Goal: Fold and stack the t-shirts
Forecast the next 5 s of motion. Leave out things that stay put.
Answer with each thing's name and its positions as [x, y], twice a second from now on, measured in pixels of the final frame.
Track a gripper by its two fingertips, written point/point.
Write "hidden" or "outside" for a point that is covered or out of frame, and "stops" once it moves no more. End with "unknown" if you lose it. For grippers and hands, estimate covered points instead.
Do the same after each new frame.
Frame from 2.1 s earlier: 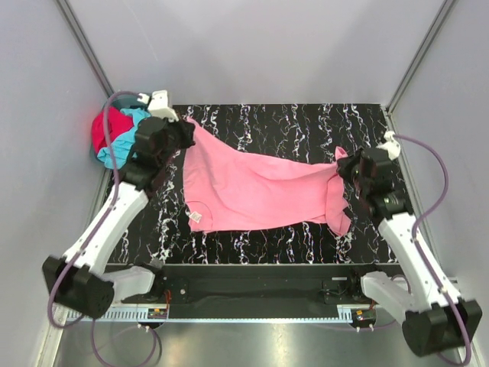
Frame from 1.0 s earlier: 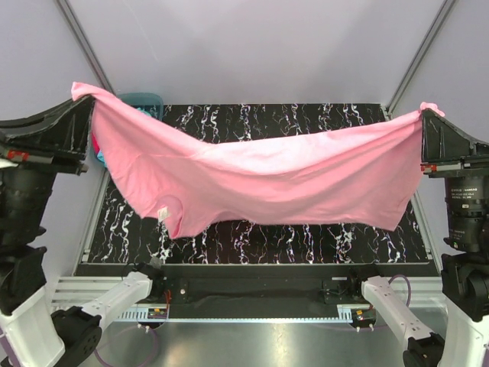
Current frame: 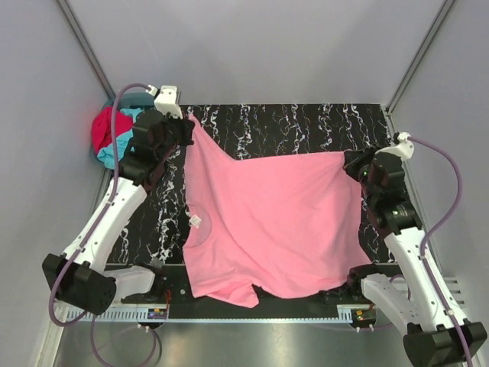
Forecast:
pink t-shirt: [267, 219] [259, 205] [263, 201] [271, 187] [277, 179] stops
robot's left gripper: [193, 122]/[193, 122] [199, 114]/[199, 114] [205, 111]/[205, 111] [205, 99]/[205, 99] [213, 91]/[213, 91] [204, 93]/[225, 92] [199, 95]/[221, 93] [207, 133]/[228, 130] [221, 186]/[240, 185] [215, 215]/[232, 211] [213, 219]/[229, 216]
robot's right gripper: [348, 152]/[348, 152] [331, 156]/[331, 156] [336, 129]/[336, 129] [342, 121]/[342, 121] [347, 114]/[347, 114] [342, 109]/[348, 117] [347, 93]/[357, 105] [351, 121]/[363, 135] [351, 181]/[362, 196] [351, 196]/[364, 215] [346, 191]/[361, 210]

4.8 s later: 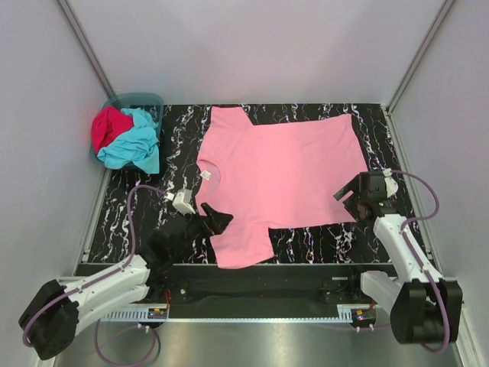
robot's left gripper: [215, 218]/[231, 215] [212, 228]/[228, 225] [215, 233]/[230, 232] [212, 236]/[226, 235] [215, 239]/[228, 237] [212, 241]/[227, 238] [212, 242]/[229, 239] [209, 243]/[226, 239] [204, 243]/[223, 239] [220, 237]/[237, 234] [221, 238]/[237, 235]
robot's right gripper: [338, 197]/[354, 214] [362, 189]/[374, 209] [365, 188]/[377, 208] [379, 183]/[389, 204] [371, 197]/[381, 218] [361, 197]/[370, 218] [364, 194]/[372, 215] [363, 199]/[371, 220] [364, 200]/[372, 221] [364, 201]/[371, 220] [377, 202]/[385, 222]

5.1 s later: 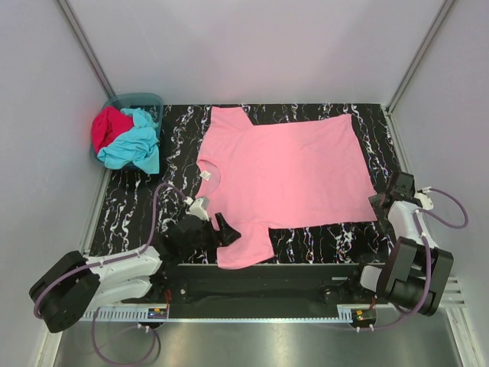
pink t-shirt: [279, 178] [279, 178] [279, 178] [279, 178] [279, 178] [279, 178] [278, 177] [277, 176] [274, 173] [274, 167] [274, 167]
robot's left gripper: [224, 237]/[240, 235] [225, 237]/[240, 236] [219, 241]/[235, 240] [217, 243]/[233, 242] [216, 244]/[232, 243] [221, 246]/[221, 246] [215, 238]/[215, 238] [209, 225]/[209, 225] [201, 214]/[201, 214] [195, 200]/[195, 200] [196, 196]/[196, 196]
robot's right gripper: [375, 207]/[384, 227] [366, 209]/[375, 227] [368, 210]/[372, 221] [367, 208]/[369, 222] [367, 215]/[368, 220] [370, 216]/[370, 216] [371, 215]/[371, 215] [372, 208]/[372, 208] [363, 198]/[363, 198] [362, 196]/[362, 196] [359, 191]/[359, 191]

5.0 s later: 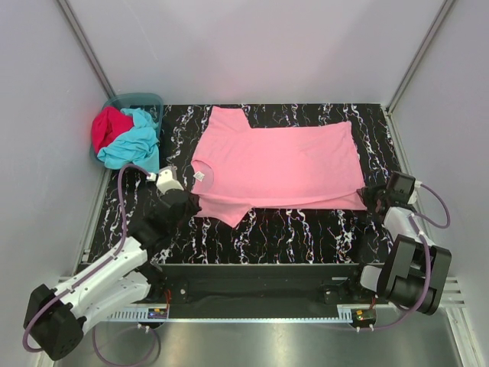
robot's left gripper: [196, 196]/[196, 196] [197, 193]/[197, 193] [194, 186]/[194, 186] [195, 181]/[195, 181] [197, 177]/[197, 177] [192, 179]/[206, 172] [196, 167]/[212, 158] [202, 107]/[219, 99] [197, 115]/[209, 108] [201, 124]/[210, 117] [204, 125]/[213, 118]
robot's right gripper: [359, 191]/[359, 191] [359, 189]/[359, 189] [358, 185]/[358, 185] [356, 183]/[356, 183] [352, 176]/[352, 176] [351, 171]/[353, 181] [346, 132]/[351, 144] [349, 104]/[356, 116] [354, 117]/[361, 126] [356, 126]/[362, 135] [349, 122]/[354, 131]

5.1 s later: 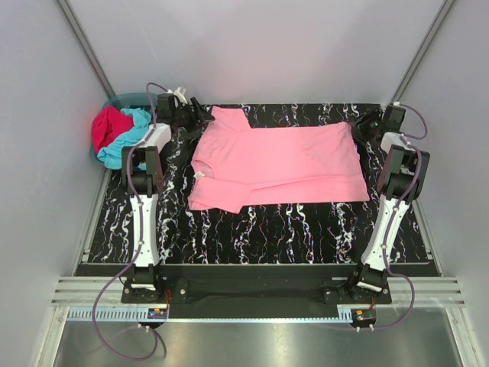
robot's left gripper: [204, 125]/[213, 118] [207, 126]/[215, 120] [200, 122]/[209, 117] [206, 116]/[214, 111] [211, 121]/[218, 116] [212, 122]/[218, 117] [213, 122]/[218, 118] [216, 124]/[216, 124] [217, 126]/[217, 126] [216, 114]/[216, 114] [215, 117]/[215, 117]
robot's right gripper: [348, 123]/[353, 131] [350, 122]/[354, 131] [350, 121]/[354, 130] [351, 121]/[355, 129] [352, 122]/[355, 130] [350, 121]/[353, 128] [333, 122]/[334, 125] [337, 126]/[337, 126] [338, 125]/[338, 125] [338, 121]/[338, 121] [339, 120]/[339, 120]

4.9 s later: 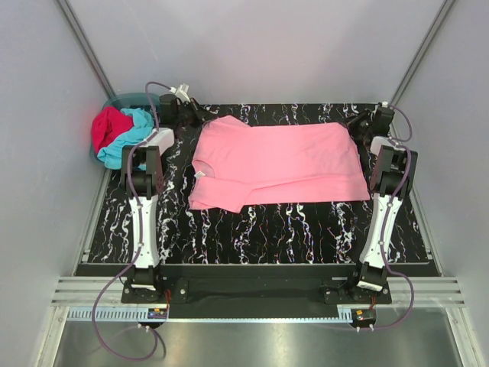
robot's left gripper: [216, 116]/[216, 116] [213, 113]/[213, 113] [212, 122]/[212, 122] [212, 122]/[212, 122] [213, 128]/[213, 128] [213, 129]/[213, 129] [213, 130]/[213, 130] [213, 131]/[213, 131] stops
robot's right gripper: [338, 121]/[338, 121] [342, 113]/[342, 113] [340, 124]/[342, 128] [341, 122]/[344, 129] [334, 137]/[338, 145] [333, 153]/[337, 161] [328, 158]/[332, 167] [328, 152]/[332, 160] [327, 148]/[330, 155] [330, 152]/[330, 152] [344, 143]/[344, 143]

